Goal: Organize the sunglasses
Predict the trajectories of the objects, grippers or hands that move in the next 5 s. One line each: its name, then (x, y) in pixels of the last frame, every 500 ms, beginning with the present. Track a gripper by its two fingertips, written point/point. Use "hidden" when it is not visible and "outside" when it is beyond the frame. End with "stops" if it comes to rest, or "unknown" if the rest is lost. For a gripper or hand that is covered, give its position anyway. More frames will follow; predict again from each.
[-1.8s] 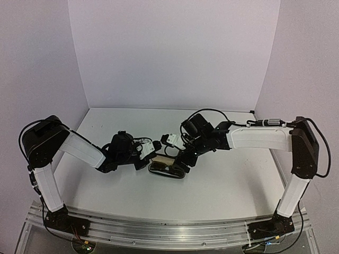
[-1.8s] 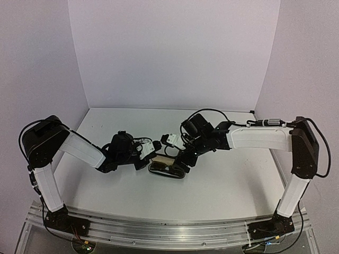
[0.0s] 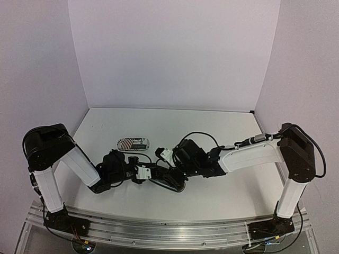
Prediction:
black glasses case: (168, 179) (167, 182) (166, 184) (166, 185) (166, 185) (165, 185) (164, 185) (162, 186) (155, 192) (159, 189) (163, 186)
dark sunglasses: (167, 181) (166, 184) (165, 186) (165, 187) (164, 187) (164, 187) (163, 187) (162, 187) hidden hidden hidden
robot's left gripper: (154, 164)/(154, 166) (152, 165)/(152, 170) (148, 166)/(149, 175) (144, 160)/(146, 175) (148, 164)/(147, 186) (152, 163)/(152, 186) (151, 162)/(151, 184) (150, 161)/(151, 184) (152, 161)/(152, 184) (161, 164)/(151, 186) (166, 170)/(151, 187)
robot's right gripper: (164, 178)/(170, 169) (163, 181)/(169, 175) (166, 177)/(170, 172) (167, 176)/(170, 173) (167, 176)/(170, 173) (165, 176)/(169, 172) (162, 178)/(167, 173) (157, 182)/(163, 175) (148, 195)/(154, 186) (172, 173)/(183, 166) (177, 180)/(186, 180)

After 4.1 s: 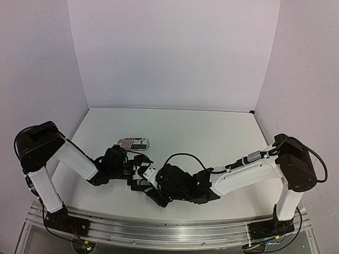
black glasses case: (154, 192) (159, 188) (163, 186) (164, 185) (164, 188) (168, 186) (170, 163) (171, 145) stops
robot's left gripper: (152, 163)/(152, 185) (163, 162)/(153, 184) (166, 170)/(151, 187) (166, 172)/(152, 189) (165, 179)/(155, 193) (166, 180)/(159, 190) (167, 145)/(166, 154) (169, 142)/(168, 152) (169, 140)/(168, 155) (162, 108)/(166, 125) (70, 127)/(90, 131)
robot's right gripper: (147, 193)/(154, 184) (176, 171)/(188, 166) (174, 179)/(183, 179) (164, 171)/(173, 171) (200, 148)/(211, 149) (207, 152)/(218, 152) (209, 148)/(221, 148) (209, 148)/(221, 148) (209, 149)/(221, 148) (209, 138)/(229, 138) (251, 135)/(269, 138)

